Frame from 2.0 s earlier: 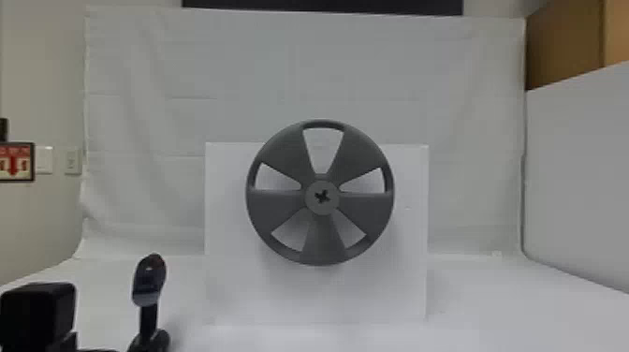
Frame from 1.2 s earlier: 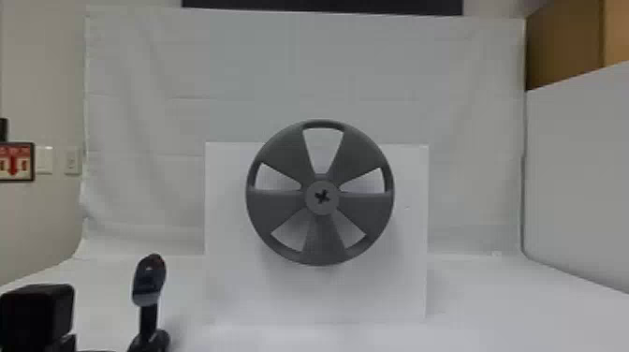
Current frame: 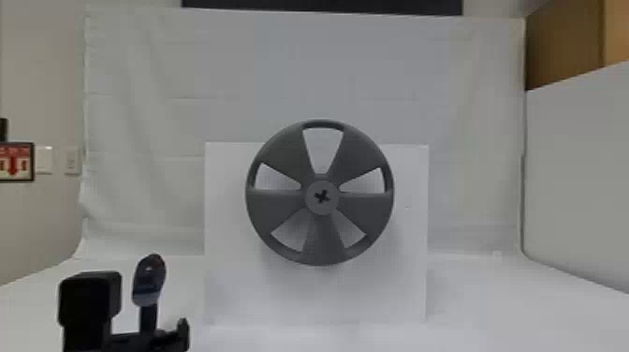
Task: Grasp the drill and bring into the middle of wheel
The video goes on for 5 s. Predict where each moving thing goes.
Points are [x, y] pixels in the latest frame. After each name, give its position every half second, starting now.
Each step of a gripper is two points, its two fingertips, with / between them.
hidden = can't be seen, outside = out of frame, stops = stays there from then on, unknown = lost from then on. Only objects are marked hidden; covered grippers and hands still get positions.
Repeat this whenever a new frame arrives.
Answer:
robot's left gripper: [115, 327]/[184, 324] [120, 324]/[187, 320] [117, 321]/[182, 315] [120, 318]/[183, 313] [118, 318]/[180, 313] [113, 323]/[175, 316] [111, 321]/[172, 314] [126, 315]/[165, 310] [141, 313]/[157, 311] stops

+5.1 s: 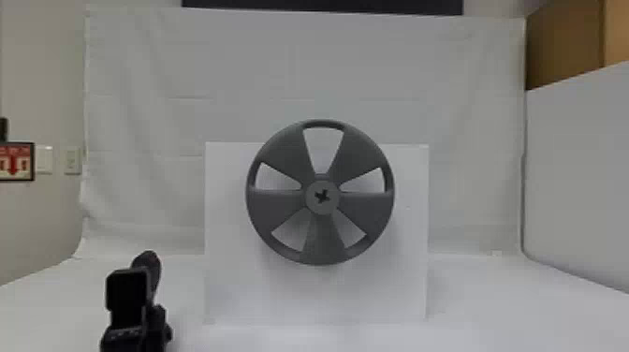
dark blue cordless drill: [147, 303] [127, 293] [126, 270] [152, 260] [185, 253] [219, 249] [252, 252] [277, 257] [297, 258] [306, 259] [305, 258]
robot's left gripper: [141, 311]/[156, 309] [122, 299]/[138, 296] [121, 274]/[138, 272] [142, 260]/[160, 259] [185, 252]/[202, 253] [226, 247]/[243, 249] [256, 251]/[273, 253] [279, 257]/[295, 260] [301, 257]/[317, 260] [312, 254]/[328, 257] [307, 259]/[322, 262]

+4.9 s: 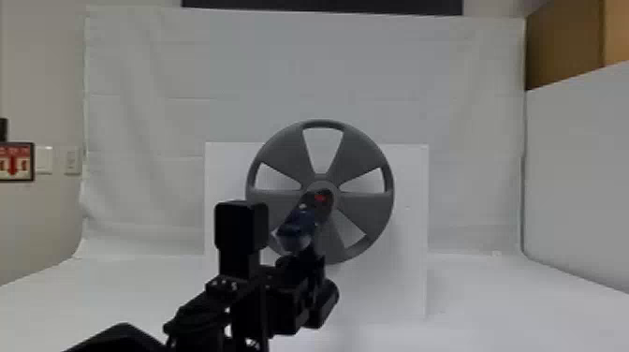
dark blue cordless drill: [307, 259] [299, 258] [299, 258] [300, 259] [299, 259] [298, 258] [299, 258] [291, 259] [247, 259] [194, 276] [190, 293]
robot's left gripper: [309, 258]/[324, 261] [300, 257]/[315, 259] [299, 259]/[314, 262] [301, 260]/[316, 263] [300, 260]/[314, 262] [299, 260]/[313, 262] [299, 260]/[314, 262] [299, 261]/[313, 264] [246, 261]/[260, 263] [197, 278]/[211, 279] [193, 294]/[207, 294]

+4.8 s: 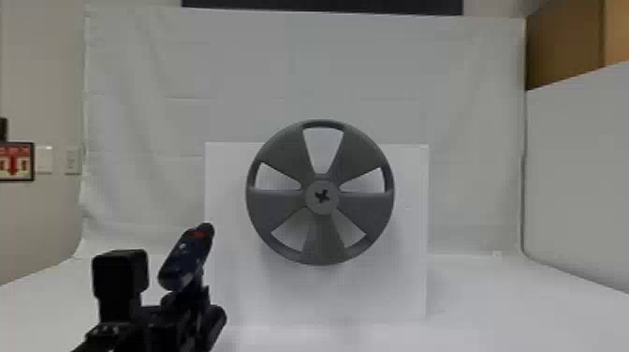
dark blue cordless drill: [192, 289] [189, 298] [189, 306] [189, 309] [189, 312] stops
robot's left gripper: [194, 291]/[209, 291] [191, 301]/[205, 301] [192, 312]/[206, 312] [192, 321]/[206, 320] [187, 322]/[206, 322] [167, 330]/[215, 327] [158, 335]/[215, 331] [161, 326]/[211, 330] [145, 323]/[186, 333] [105, 318]/[148, 330] [52, 309]/[111, 310]

